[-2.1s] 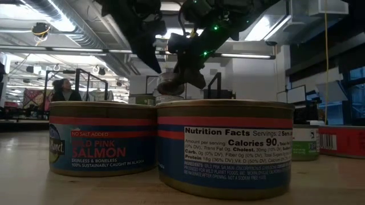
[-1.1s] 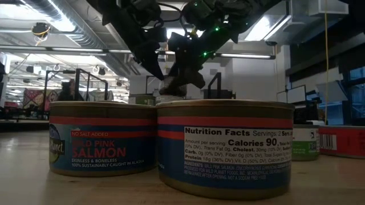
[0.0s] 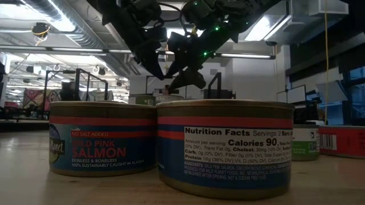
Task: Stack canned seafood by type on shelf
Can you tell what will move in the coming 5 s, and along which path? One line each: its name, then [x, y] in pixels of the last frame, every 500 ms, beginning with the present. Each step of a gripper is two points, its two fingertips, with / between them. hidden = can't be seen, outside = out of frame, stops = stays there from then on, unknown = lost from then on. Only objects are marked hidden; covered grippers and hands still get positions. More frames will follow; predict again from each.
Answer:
robot's left gripper: [163, 79]/[163, 79] [165, 77]/[165, 77] [190, 59]/[190, 59] [199, 103]/[199, 103] [195, 116]/[194, 118] [193, 123]/[191, 127] [194, 125]/[194, 126] [200, 122]/[200, 122] [209, 107]/[209, 107] [214, 102]/[214, 102] [214, 91]/[214, 91]
robot's right gripper: [171, 87]/[168, 76] [186, 82]/[179, 66] [251, 67]/[237, 61] [249, 93]/[240, 89] [234, 94]/[230, 95] [235, 103]/[230, 102] [236, 104]/[230, 102] [236, 111]/[227, 102] [236, 121]/[226, 103] [226, 122]/[221, 104] [221, 116]/[219, 107]

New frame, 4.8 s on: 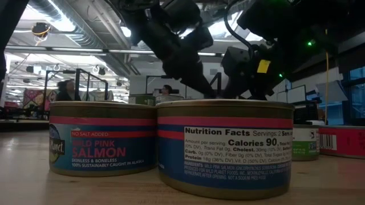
green and white tuna can: hidden hidden [185, 81] [175, 73] [170, 71] [169, 78] [168, 83] [169, 84] stops
robot's left gripper: [215, 96]/[215, 96] [212, 89]/[212, 89] [183, 45]/[183, 44] [172, 37]/[172, 37] [164, 57]/[164, 57] [162, 65]/[162, 65] [163, 65]/[163, 65] [164, 65]/[164, 65] [176, 77]/[176, 77] stops
robot's right gripper: [224, 119]/[219, 104] [215, 110]/[212, 101] [192, 82]/[191, 74] [177, 67]/[177, 60] [176, 74]/[177, 67] [177, 79]/[176, 73] [177, 89]/[176, 82] stops

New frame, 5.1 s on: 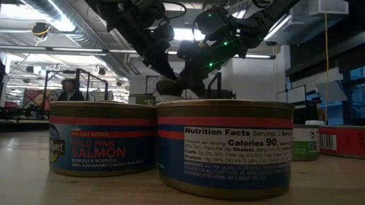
robot's left gripper: [175, 79]/[175, 79] [175, 79]/[175, 79] [175, 79]/[175, 79] [175, 79]/[175, 79] [175, 79]/[175, 79] [175, 79]/[175, 79] [169, 52]/[169, 52] [162, 22]/[162, 22] [209, 26]/[209, 25] [242, 89]/[242, 89] [234, 115]/[241, 103]
robot's right gripper: [175, 89]/[177, 82] [174, 89]/[175, 83] [175, 90]/[176, 83] [177, 93]/[178, 84] [172, 90]/[173, 81] [174, 90]/[175, 81] [178, 73]/[178, 62] [209, 60]/[203, 44] [269, 62]/[256, 48] [310, 82]/[287, 71] [309, 82]/[287, 71]

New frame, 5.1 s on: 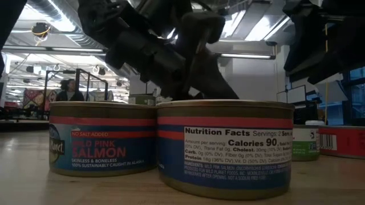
green and white tuna can: [291, 143] [297, 143] [303, 143] [276, 129] [250, 116] [269, 118] [270, 118] [260, 114] [225, 98] [171, 72] [172, 51]
robot's left gripper: [232, 122]/[241, 107] [239, 128]/[251, 111] [233, 144]/[247, 130] [236, 136]/[238, 134] [229, 140]/[229, 140] [229, 139]/[229, 139] [229, 139]/[229, 139] [228, 139]/[228, 139] [186, 95]/[186, 95] [158, 36]/[158, 36] [162, 34]/[162, 34]
robot's right gripper: [309, 82]/[286, 71] [309, 82]/[286, 71] [309, 82]/[286, 71] [310, 82]/[287, 72] [311, 82]/[287, 72] [290, 89]/[272, 80] [281, 103]/[264, 98] [277, 104]/[266, 106] [240, 94]/[236, 98] [185, 66]/[187, 73] [180, 46]/[184, 53]

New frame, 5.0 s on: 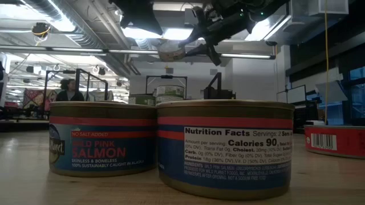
green and white tuna can: [172, 51] [169, 65] [169, 66] [173, 65] [177, 69] [177, 71] [178, 74] [177, 75] [176, 73] [174, 75] [172, 76]
robot's left gripper: [162, 34]/[162, 34] [169, 48]/[169, 48] [173, 58]/[173, 58] [175, 51]/[175, 51] [174, 53]/[174, 53] [173, 60]/[173, 60] [174, 62]/[174, 62] [176, 72]/[176, 72] [176, 66]/[176, 66] [175, 66]/[175, 66] [174, 67]/[174, 67]
robot's right gripper: [180, 46]/[184, 53] [178, 61]/[182, 68] [179, 61]/[182, 68] [182, 57]/[186, 64] [185, 62]/[190, 68] [184, 63]/[190, 69] [184, 66]/[189, 72] [184, 67]/[190, 73] [183, 66]/[188, 72] [178, 69]/[184, 75] [178, 69]/[184, 75]

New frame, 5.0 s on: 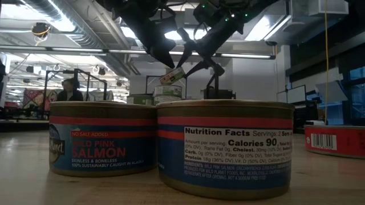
blue and pink salmon can: [104, 138] [104, 138] [104, 138] [104, 138] [104, 138] [104, 138] [104, 138] [104, 138] [103, 139] [94, 139] [114, 137]
robot's left gripper: [174, 67]/[174, 67] [174, 67]/[174, 67] [167, 51]/[167, 51] [157, 30]/[157, 30] [165, 5]/[165, 5] [175, 16]/[174, 7] [133, 81]/[129, 69] [114, 106]/[107, 93] [112, 124]/[106, 114] [112, 118]/[112, 118] [126, 117]/[126, 117]
robot's right gripper: [178, 69]/[184, 75] [176, 67]/[186, 78] [172, 62]/[183, 74] [188, 33]/[197, 47] outside/[243, 12] outside outside/[254, 20] [255, 34]/[249, 57] [253, 35]/[247, 57] [248, 28]/[242, 51] [242, 46]/[242, 69]

